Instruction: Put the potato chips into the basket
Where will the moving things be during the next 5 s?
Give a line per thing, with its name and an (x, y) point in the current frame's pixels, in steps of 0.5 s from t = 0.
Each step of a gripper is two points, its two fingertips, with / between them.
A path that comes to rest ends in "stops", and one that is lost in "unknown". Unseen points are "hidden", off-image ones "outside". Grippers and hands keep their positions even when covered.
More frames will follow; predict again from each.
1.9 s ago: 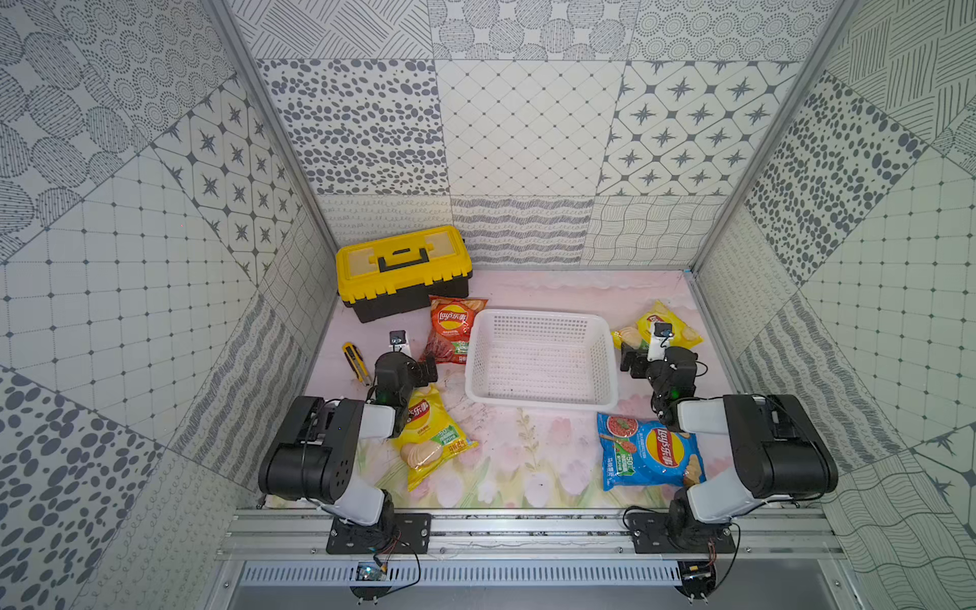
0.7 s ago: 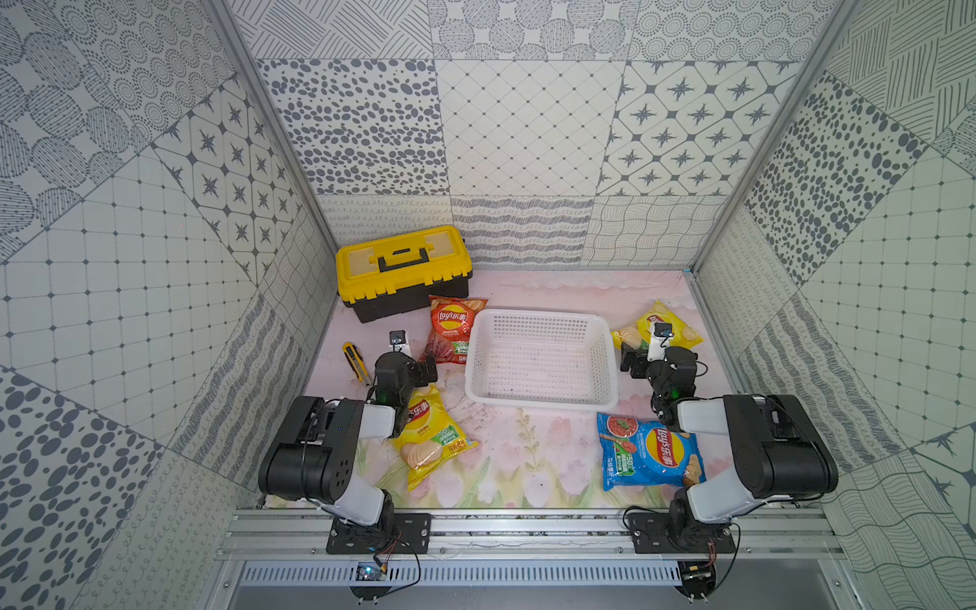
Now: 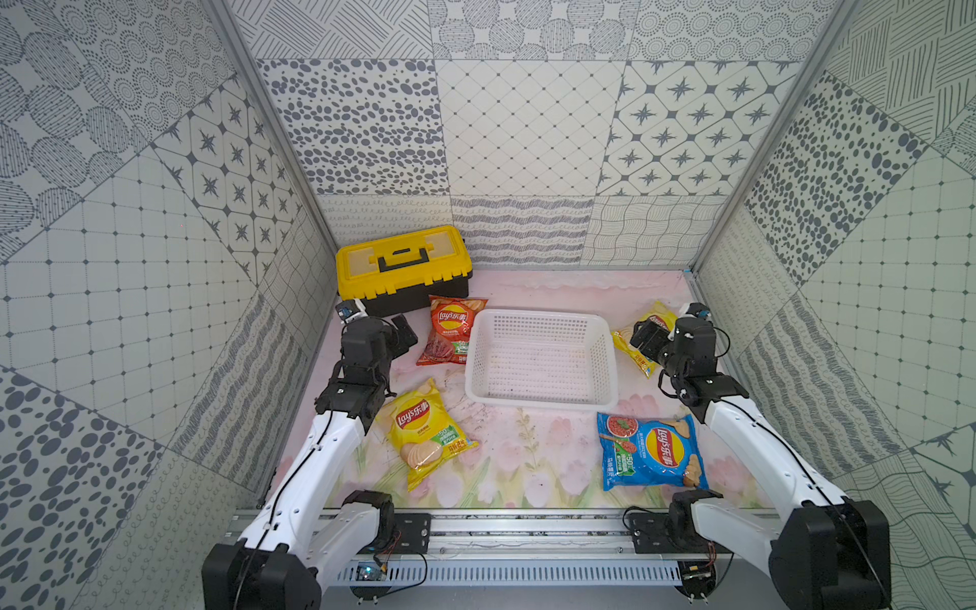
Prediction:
robot's left gripper: (367, 336)/(402, 318) (412, 373)/(437, 356) (421, 401)/(446, 382) (418, 382)/(443, 360) (417, 382)/(441, 357) (421, 391)/(441, 363) (423, 395)/(442, 367) stops
robot's right gripper: (636, 324)/(665, 341) (614, 337)/(634, 347) (527, 384)/(544, 385) (462, 388)/(480, 391) (450, 429)/(463, 433) (455, 457)/(467, 464) (471, 442)/(481, 451) (470, 444)/(478, 452) (472, 445)/(478, 452) (469, 439)/(474, 446) (467, 433)/(477, 445)

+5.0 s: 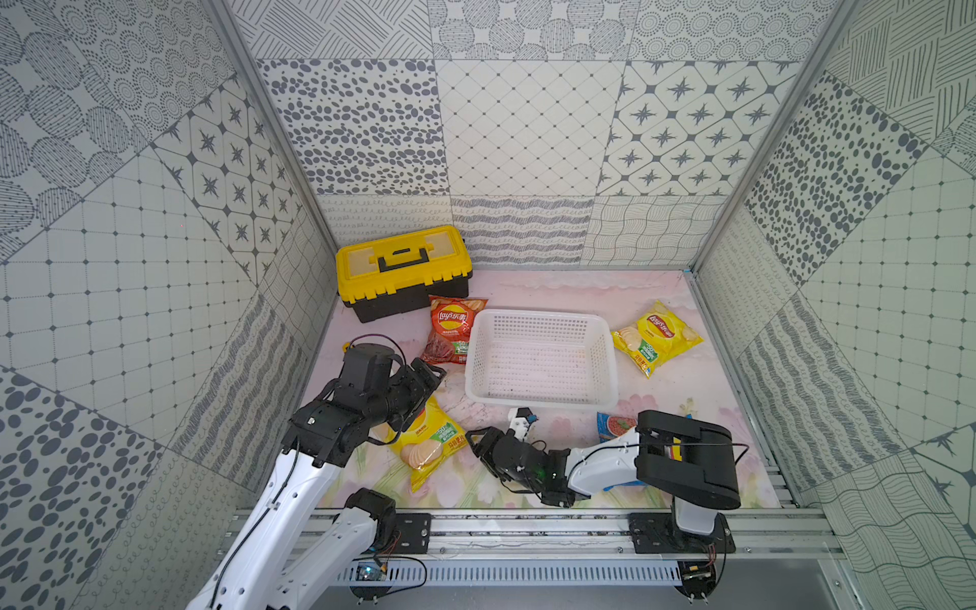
yellow potato chip bag: (427, 438) (428, 438) (425, 440) (405, 458) (413, 457) (463, 404) (506, 340) (555, 351) (586, 355) stops
robot's left gripper: (423, 401)/(444, 372) (423, 402)/(444, 373) (422, 404)/(444, 375) (421, 404)/(443, 375) (411, 387)/(436, 360) (410, 379)/(437, 353) (418, 376)/(444, 351) (449, 374)/(476, 351) (494, 373)/(525, 366) (521, 359)/(553, 355) (530, 360)/(562, 356)
robot's right gripper: (467, 433)/(477, 445) (469, 430)/(476, 439) (467, 432)/(469, 435) (452, 432)/(453, 432) (442, 413)/(443, 413) (471, 357)/(471, 357) (518, 299)/(519, 299) (579, 308)/(579, 308) (606, 320)/(606, 321) (619, 327)/(618, 327) (615, 317)/(614, 318)

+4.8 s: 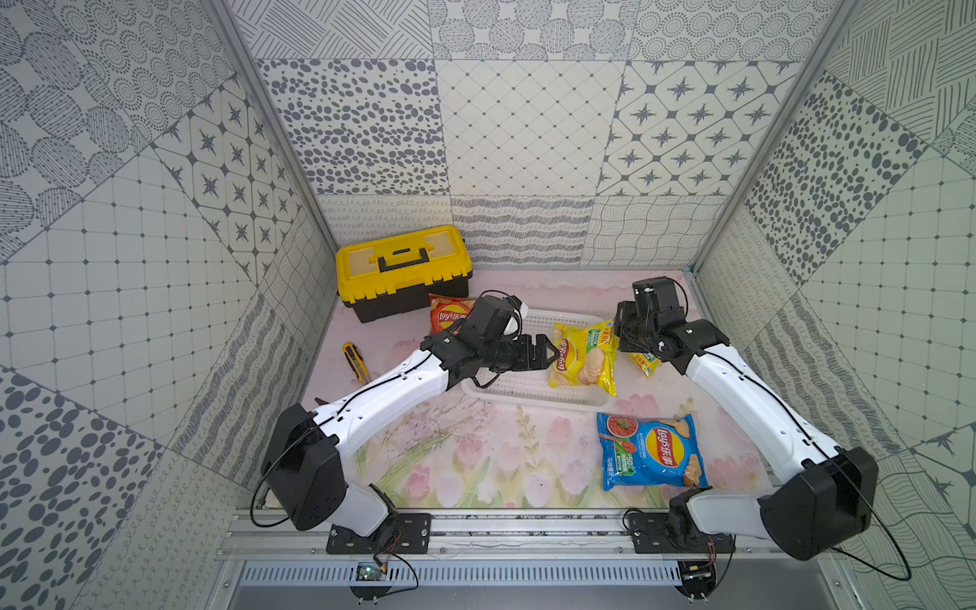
yellow potato chip bag: (583, 357) (579, 358) (575, 358) (568, 363) (561, 367) stops
robot's left gripper: (527, 358)/(559, 355) (535, 360)/(564, 356) (524, 361)/(553, 356) (526, 368)/(553, 363) (526, 369)/(553, 363) (518, 357)/(545, 352) (506, 368)/(531, 364) (518, 371)/(535, 369) (524, 373)/(540, 370) stops
robot's right gripper: (617, 319)/(617, 320) (611, 320)/(611, 321) (614, 316)/(615, 319) (616, 309)/(622, 325) (586, 315)/(598, 327) (582, 339)/(602, 350) (583, 340)/(605, 351) (591, 342)/(613, 353) (596, 348)/(618, 358) (587, 349)/(608, 356) (588, 346)/(600, 350)

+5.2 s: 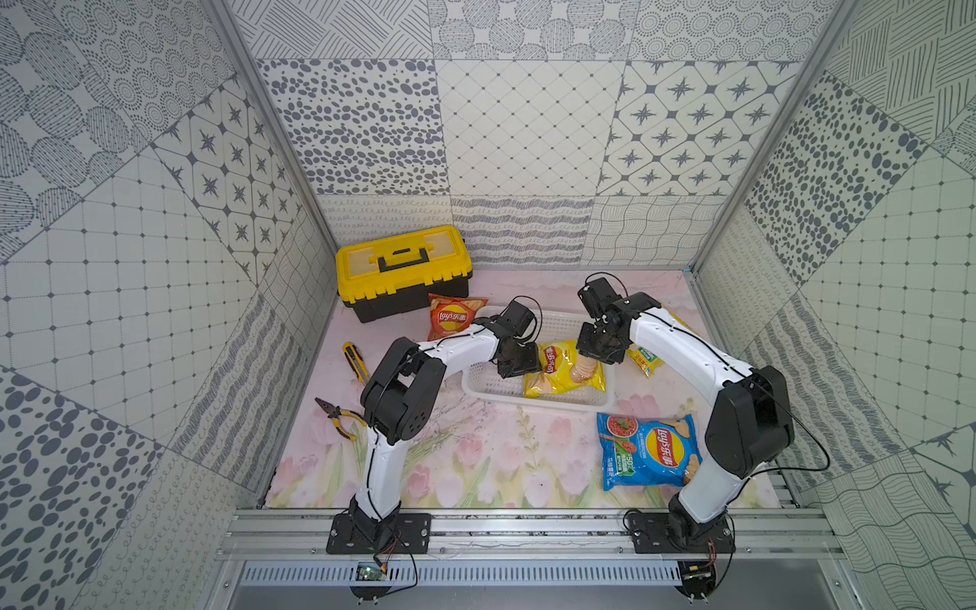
yellow potato chip bag: (563, 369) (563, 369) (565, 368) (567, 367) (568, 366) (570, 366) (572, 362) (581, 362) (592, 363) (599, 360) (604, 354)
robot's left gripper: (526, 373)/(542, 371) (526, 374)/(542, 371) (528, 374)/(543, 371) (532, 374)/(547, 371) (534, 374)/(549, 371) (535, 374)/(550, 371) (535, 374)/(550, 371) (543, 377)/(559, 374) (556, 380)/(572, 378) (561, 384)/(575, 382) (565, 386)/(580, 384)
robot's right gripper: (586, 352)/(598, 356) (588, 356)/(588, 356) (591, 348)/(602, 352) (601, 349)/(611, 351) (599, 352)/(606, 353) (601, 354)/(603, 354) (603, 349)/(604, 349) (605, 336)/(606, 336) (619, 337)/(620, 337) (616, 328)/(617, 328) (625, 325)/(625, 325)

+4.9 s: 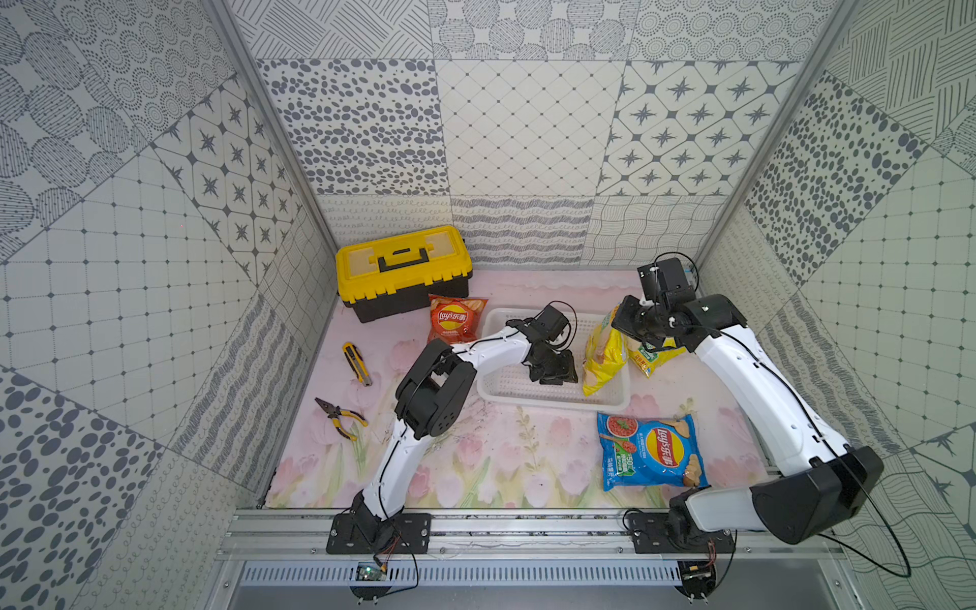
robot's left gripper: (565, 384)/(579, 382) (569, 387)/(583, 385) (567, 387)/(582, 386) (551, 376)/(568, 374) (543, 363)/(561, 360) (525, 393)/(546, 391) (561, 454)/(585, 458) (595, 462)/(615, 465) (601, 456)/(616, 457) (599, 465)/(615, 466) (601, 479)/(623, 482)
robot's right gripper: (621, 323)/(621, 323) (624, 355)/(625, 355) (617, 341)/(632, 350) (629, 325)/(649, 339) (637, 356)/(657, 370) (640, 363)/(660, 377) (638, 361)/(653, 377) (635, 352)/(648, 367) stops

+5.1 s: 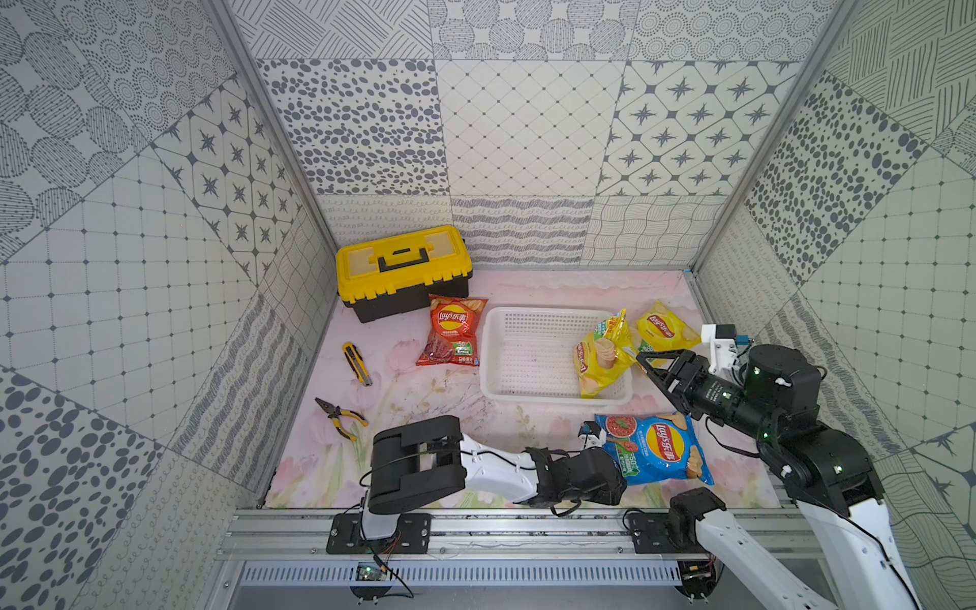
blue potato chip bag: (654, 448) (654, 448) (653, 448) (637, 441) (601, 454) (558, 445) (534, 411) (546, 361) (545, 351) (554, 360) (564, 363)
robot's left gripper: (605, 482)/(627, 485) (612, 484)/(632, 488) (618, 489)/(626, 490) (624, 491)/(625, 491) (612, 496)/(613, 496) (581, 485)/(582, 485) (553, 401)/(553, 401) (568, 325)/(569, 325) (562, 309)/(562, 308) (579, 328)/(579, 327) (595, 328)/(595, 322)
robot's right gripper: (638, 355)/(647, 371) (639, 353)/(648, 369) (639, 353)/(648, 369) (639, 353)/(648, 369) (630, 340)/(639, 357) (618, 332)/(628, 348) (606, 322)/(616, 338) (608, 313)/(618, 327) (619, 316)/(628, 330) (618, 318)/(627, 333) (620, 324)/(630, 339)

